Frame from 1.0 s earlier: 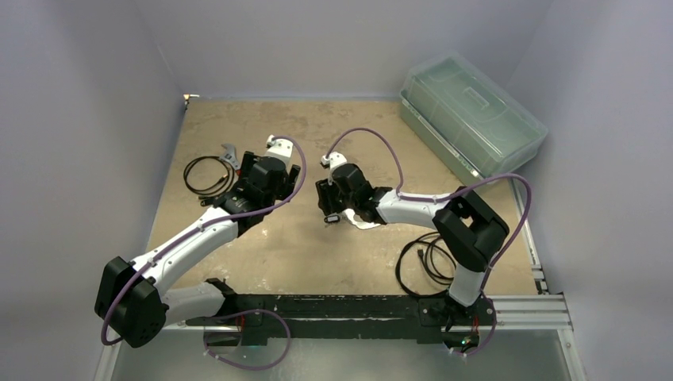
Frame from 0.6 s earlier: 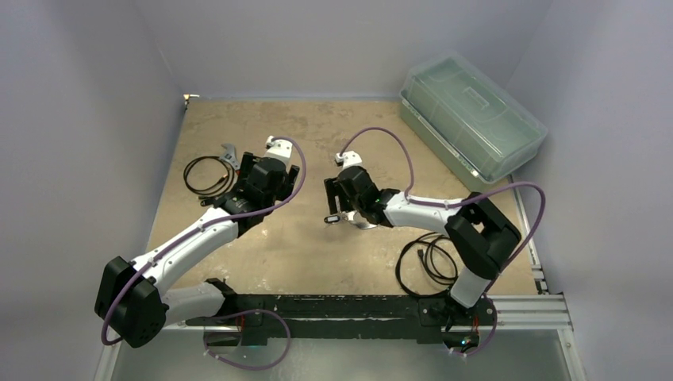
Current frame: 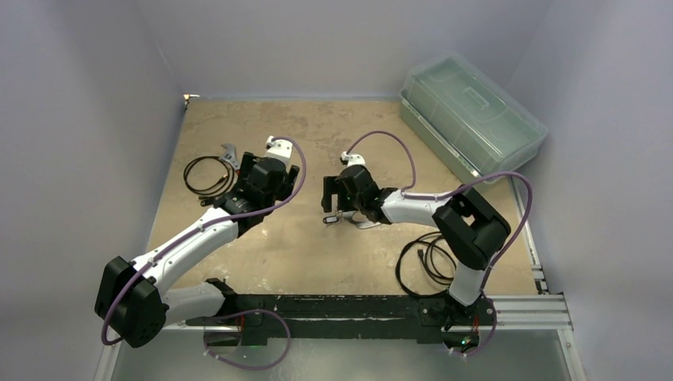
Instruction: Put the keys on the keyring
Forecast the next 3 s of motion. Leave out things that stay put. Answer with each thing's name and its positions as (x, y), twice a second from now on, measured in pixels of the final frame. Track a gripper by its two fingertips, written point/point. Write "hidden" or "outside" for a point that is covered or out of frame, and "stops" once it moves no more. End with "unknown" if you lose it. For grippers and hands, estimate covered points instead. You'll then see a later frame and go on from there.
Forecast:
key with black tag: (330, 220) (329, 220) (329, 220) (327, 209) stops
large silver keyring: (363, 216) (363, 216) (363, 214) (354, 200) stops
robot's left gripper: (250, 173)/(280, 182) (250, 173)/(280, 182) (250, 173)/(280, 182) (249, 173)/(279, 182) (229, 167)/(264, 172) (212, 166)/(250, 165) (205, 165)/(244, 161)
robot's right gripper: (323, 203)/(347, 200) (319, 194)/(343, 189) (332, 211)/(359, 209) (319, 195)/(345, 193) (328, 183)/(354, 175) (339, 189)/(365, 178) (343, 175)/(370, 166)

